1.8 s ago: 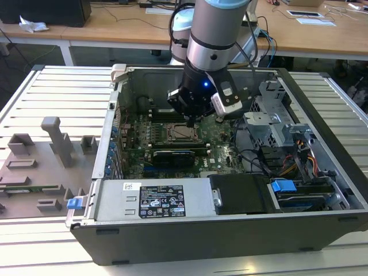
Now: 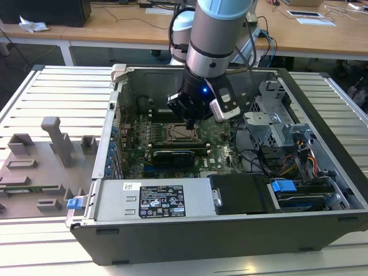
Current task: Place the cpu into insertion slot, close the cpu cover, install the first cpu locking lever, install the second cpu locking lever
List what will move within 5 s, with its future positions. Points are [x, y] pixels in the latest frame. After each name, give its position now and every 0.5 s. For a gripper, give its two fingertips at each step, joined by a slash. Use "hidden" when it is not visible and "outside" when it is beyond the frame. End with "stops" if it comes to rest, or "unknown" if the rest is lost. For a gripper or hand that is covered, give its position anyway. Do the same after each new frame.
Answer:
gripper: [190, 128]/[190, 128] [190, 130]/[189, 130] [189, 132]/[189, 132] [186, 135]/[186, 135] [174, 138]/[174, 138] [170, 142]/[169, 142] [165, 143]/[165, 143] [165, 141]/[164, 141] [165, 142]/[164, 142] [169, 136]/[169, 136] [178, 135]/[178, 135]

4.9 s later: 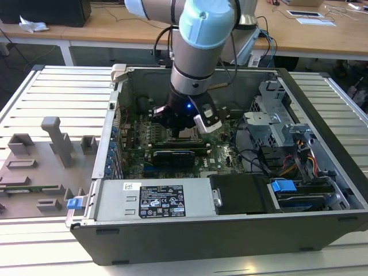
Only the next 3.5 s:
gripper: [176, 135]/[175, 135] [185, 135]/[185, 135] [185, 132]/[185, 132] [186, 127]/[186, 127] [187, 120]/[186, 120] [187, 117]/[187, 117] [187, 114]/[187, 114] [187, 114]/[187, 114]

